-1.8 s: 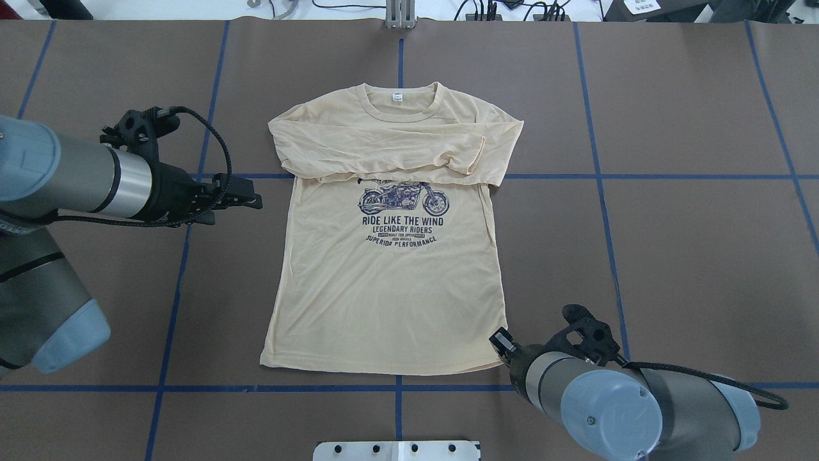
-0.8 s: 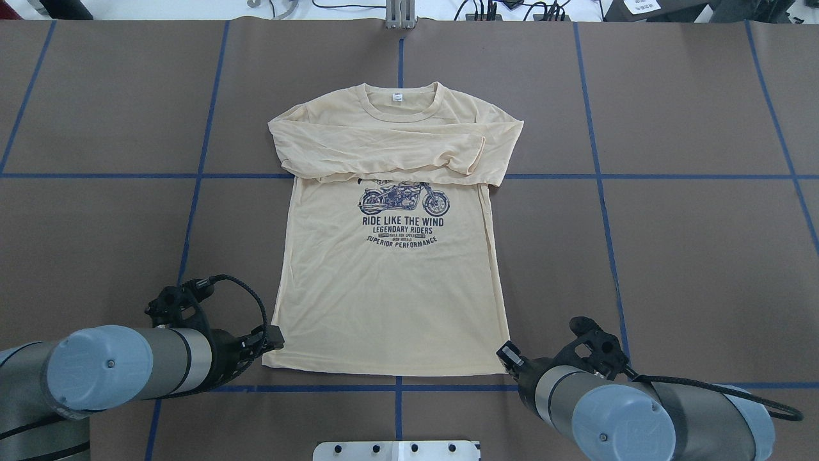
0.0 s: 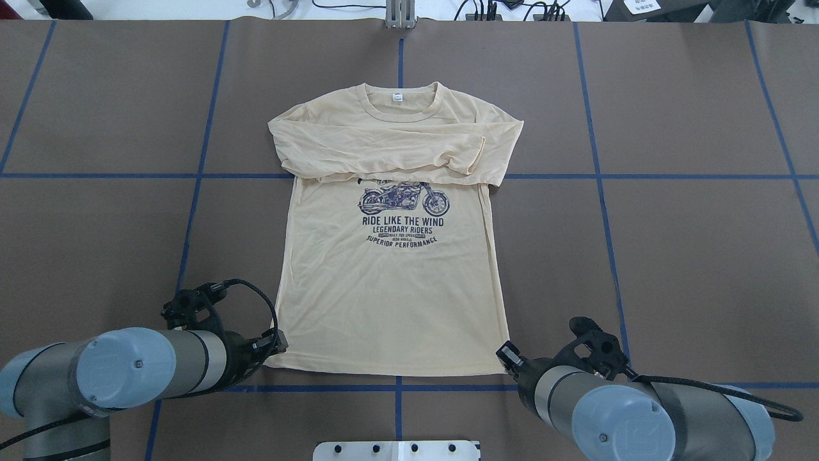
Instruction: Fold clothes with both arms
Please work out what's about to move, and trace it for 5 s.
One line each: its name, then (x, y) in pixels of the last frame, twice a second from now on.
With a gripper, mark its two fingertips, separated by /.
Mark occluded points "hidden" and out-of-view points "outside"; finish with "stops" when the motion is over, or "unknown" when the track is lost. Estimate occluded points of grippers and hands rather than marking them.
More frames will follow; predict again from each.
cream printed long-sleeve shirt: (392, 228) (392, 228) (392, 228) (392, 228) (392, 228) (392, 228) (392, 228) (393, 233) (395, 245) (397, 254) (397, 231)
robot's left gripper: (253, 359)/(282, 345) (255, 358)/(280, 346) (255, 358)/(279, 347) (258, 358)/(277, 349) (260, 358)/(275, 350) (261, 358)/(274, 352) (267, 357)/(270, 355) (269, 360)/(270, 359) (267, 376)/(268, 376) (272, 375)/(273, 375) (280, 255)/(281, 255)
robot's right gripper: (511, 367)/(512, 367) (511, 367)/(511, 367) (511, 367)/(511, 367) (510, 367)/(510, 367) (507, 367)/(508, 367) (507, 367)/(508, 367) (507, 367)/(507, 367) (512, 368)/(512, 368) (526, 385)/(526, 385) (530, 376)/(530, 376) (520, 277)/(520, 277)

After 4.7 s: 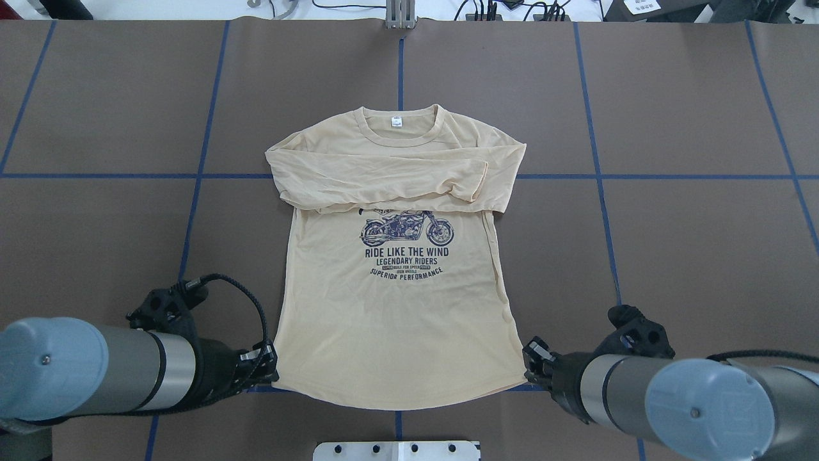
cream printed long-sleeve shirt: (398, 256) (397, 217) (396, 190) (395, 184) (395, 179) stops
robot's left gripper: (277, 340)/(279, 339) (271, 223)/(272, 223) (259, 180)/(260, 179) (262, 142)/(263, 141) (271, 126)/(272, 126) (281, 117)/(282, 116) (279, 113)/(279, 112) (272, 105)/(276, 102) (260, 86)/(270, 78) (251, 85)/(262, 76) (241, 87)/(252, 77)
robot's right gripper: (526, 348)/(526, 348) (529, 243)/(529, 243) (538, 178)/(538, 178) (526, 133)/(526, 133) (520, 123)/(521, 123) (510, 117)/(511, 117) (507, 113)/(507, 113) (490, 97)/(509, 116) (490, 101)/(511, 122) (490, 159)/(516, 188) (480, 205)/(505, 241)

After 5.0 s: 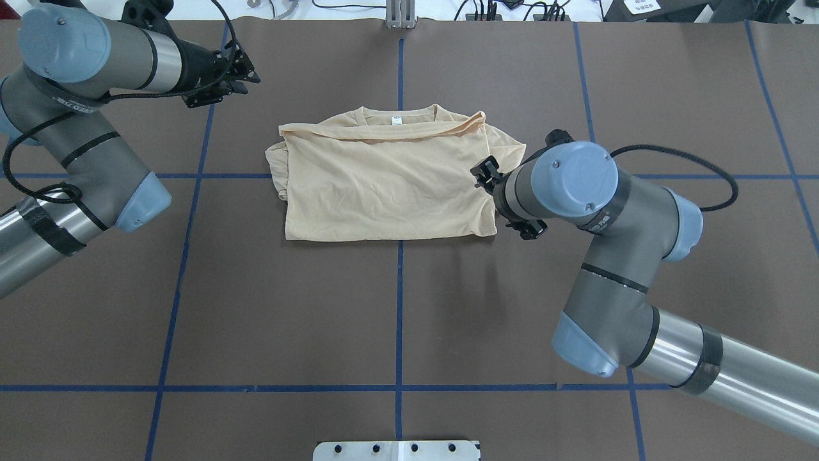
cream printed long-sleeve shirt: (393, 175) (393, 175) (393, 175) (393, 175) (393, 175) (405, 190) (436, 252) (449, 284) stops
robot's left gripper: (242, 88)/(253, 77) (237, 83)/(248, 72) (235, 86)/(247, 75) (234, 88)/(245, 77) (232, 91)/(243, 80) (237, 89)/(249, 78) (252, 103)/(264, 92) (278, 163)/(295, 148) (296, 242)/(315, 232) (299, 255)/(316, 250) (302, 246)/(319, 243)
robot's right gripper: (480, 203)/(505, 238) (487, 209)/(508, 240) (486, 211)/(506, 241) (485, 217)/(501, 240) (492, 225)/(493, 226) (506, 258)/(507, 259) (502, 378)/(504, 379) (506, 384)/(531, 415) (524, 223)/(563, 271) (550, 138)/(587, 179) (555, 134)/(592, 173)

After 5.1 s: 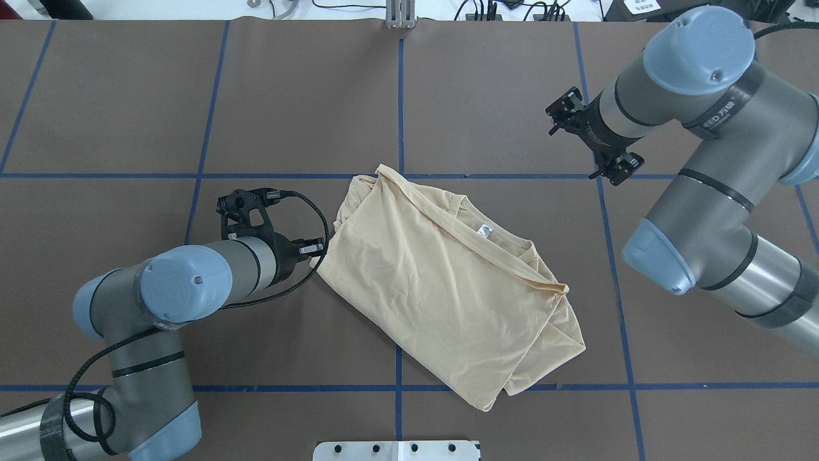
robot's left gripper: (302, 246)/(319, 243) (299, 252)/(316, 249) (305, 265)/(322, 262) (305, 269)/(321, 266) (307, 268)/(319, 266) (311, 259)/(311, 259) (303, 252)/(315, 250) (303, 254)/(321, 251) (305, 255)/(320, 252) (312, 255)/(317, 254) (315, 253)/(315, 253)

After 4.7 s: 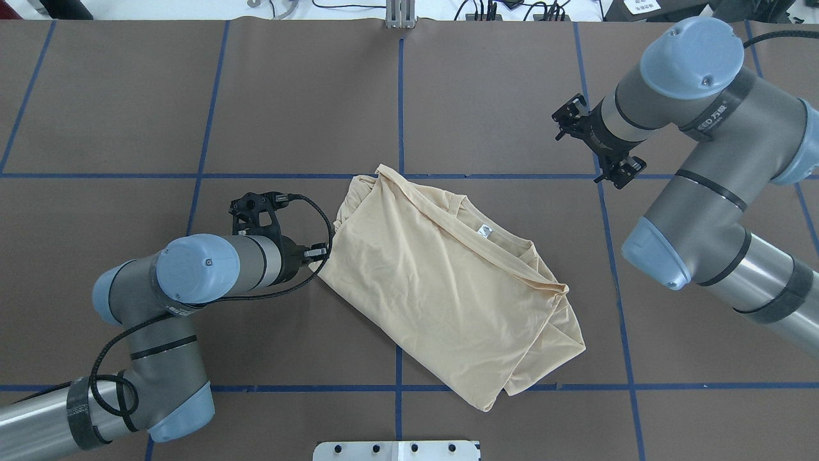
cream printed long-sleeve shirt: (449, 284) (446, 283) (435, 277) (418, 266) (389, 231) (384, 225) stops
robot's left gripper: (315, 254)/(315, 254) (315, 252)/(315, 252) (299, 211)/(299, 211) (304, 151)/(304, 151) (321, 106)/(321, 106) (311, 93)/(321, 93) (265, 120)/(290, 119) (251, 127)/(277, 126) stops
robot's right gripper: (562, 139)/(597, 177) (561, 138)/(597, 176) (562, 136)/(597, 175) (564, 133)/(599, 172) (567, 129)/(602, 168) (552, 131)/(587, 170) (479, 179)/(509, 222) (435, 246)/(458, 292) (428, 277)/(452, 321) (431, 282)/(455, 324) (432, 284)/(454, 323)

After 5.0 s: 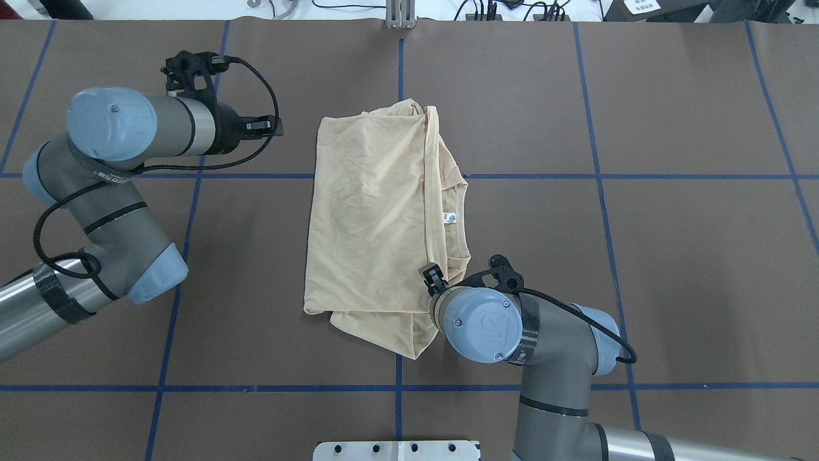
robot's left gripper: (255, 132)/(281, 129) (256, 133)/(282, 129) (255, 133)/(281, 129) (254, 142)/(280, 137) (274, 227)/(296, 213) (290, 302)/(310, 284) (299, 314)/(319, 295) (305, 315)/(324, 297) (312, 309)/(315, 306) (316, 313)/(316, 312) (324, 328)/(324, 328)
robot's right gripper: (432, 284)/(454, 323) (435, 293)/(446, 313) (438, 301)/(439, 303) (437, 300)/(438, 302) (440, 300)/(441, 302) (441, 302)/(442, 303) (442, 304)/(442, 305) (442, 304)/(443, 306) (442, 304)/(443, 306) (446, 306)/(447, 307) (463, 333)/(464, 335)

